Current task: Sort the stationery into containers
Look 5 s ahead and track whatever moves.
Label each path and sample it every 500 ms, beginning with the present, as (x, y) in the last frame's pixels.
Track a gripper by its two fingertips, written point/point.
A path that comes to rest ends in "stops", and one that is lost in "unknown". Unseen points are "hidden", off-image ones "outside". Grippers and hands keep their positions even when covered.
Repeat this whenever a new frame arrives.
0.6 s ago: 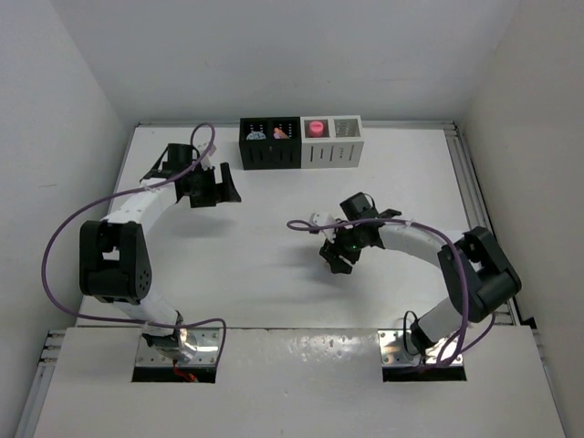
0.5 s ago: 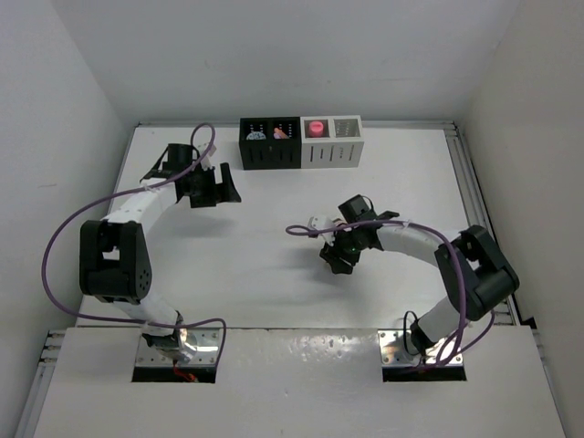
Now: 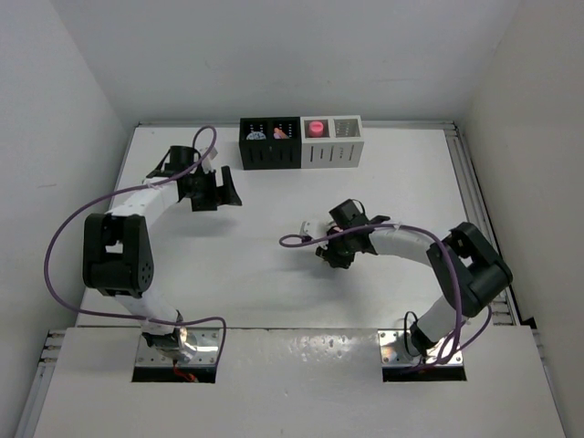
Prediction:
pink mini stapler: hidden hidden (338, 224) (338, 224) (338, 224) (338, 224) (338, 224) (331, 225) (321, 226) (313, 231) (306, 237)
robot's left gripper: (217, 208)/(240, 203) (222, 209)/(244, 204) (223, 210)/(245, 204) (222, 207)/(244, 201) (223, 205)/(244, 201) (227, 206)/(246, 204) (227, 209)/(245, 207) (228, 205)/(246, 205) (230, 195)/(246, 201) (253, 201)/(257, 228) (284, 229)/(276, 257)
robot's right gripper: (332, 264)/(334, 257) (336, 137)/(342, 132) (340, 113)/(347, 111) (339, 119)/(359, 111) (350, 140)/(358, 131) (347, 228)/(347, 220) (346, 233)/(338, 212) (342, 229)/(336, 217) (327, 226)/(326, 219) (310, 236)/(311, 236) (298, 243)/(298, 244)

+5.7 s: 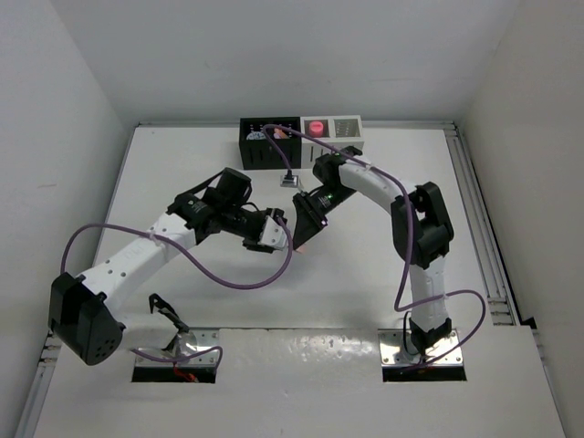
pink mini stapler: (297, 246) (296, 244) (295, 232) (292, 222) (295, 219) (297, 213) (307, 184) (334, 130) (343, 122) (353, 112) (347, 119)
robot's left gripper: (288, 232)/(283, 249) (289, 235)/(286, 245) (288, 227)/(287, 236) (286, 219)/(287, 227) (290, 216)/(291, 224) (290, 215)/(291, 223) (281, 199)/(290, 224) (243, 191)/(262, 204) (235, 199)/(256, 206) (232, 199)/(253, 204) (230, 197)/(250, 201)
robot's right gripper: (294, 247)/(293, 247) (293, 246)/(292, 246) (311, 190)/(311, 185) (316, 202)/(316, 185) (297, 220)/(296, 201) (291, 220)/(291, 208) (295, 206)/(296, 200) (335, 126)/(339, 122) (340, 123)/(344, 119) (349, 115)/(353, 111) (343, 122)/(347, 118)

